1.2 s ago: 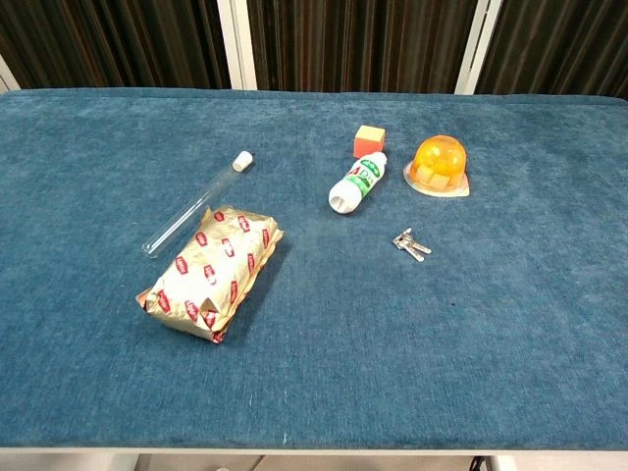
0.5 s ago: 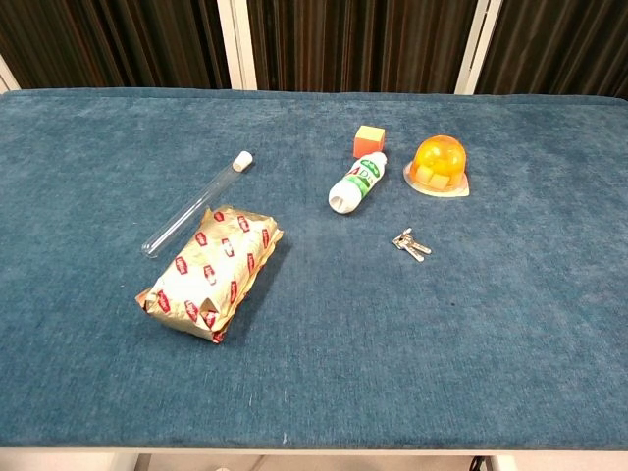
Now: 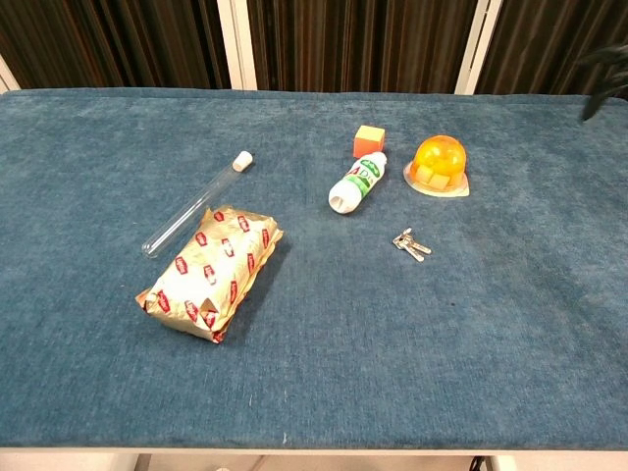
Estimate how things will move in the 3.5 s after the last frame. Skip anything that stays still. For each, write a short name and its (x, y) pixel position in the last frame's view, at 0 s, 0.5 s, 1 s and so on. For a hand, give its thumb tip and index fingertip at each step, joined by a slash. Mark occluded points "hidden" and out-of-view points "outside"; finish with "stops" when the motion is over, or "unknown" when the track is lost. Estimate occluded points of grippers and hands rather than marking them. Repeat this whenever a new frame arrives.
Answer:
bunch of small metal keys: (410, 244) (410, 244) (410, 244) (410, 244) (410, 244) (410, 244) (399, 222) (366, 143)
five-fingered robot hand: (626, 155)/(584, 119) (481, 211)/(456, 185) (425, 225)/(407, 208) (413, 233)/(400, 220) (406, 235)/(402, 226) (402, 233)/(404, 229) (392, 205)/(395, 201) (366, 121)/(368, 116)

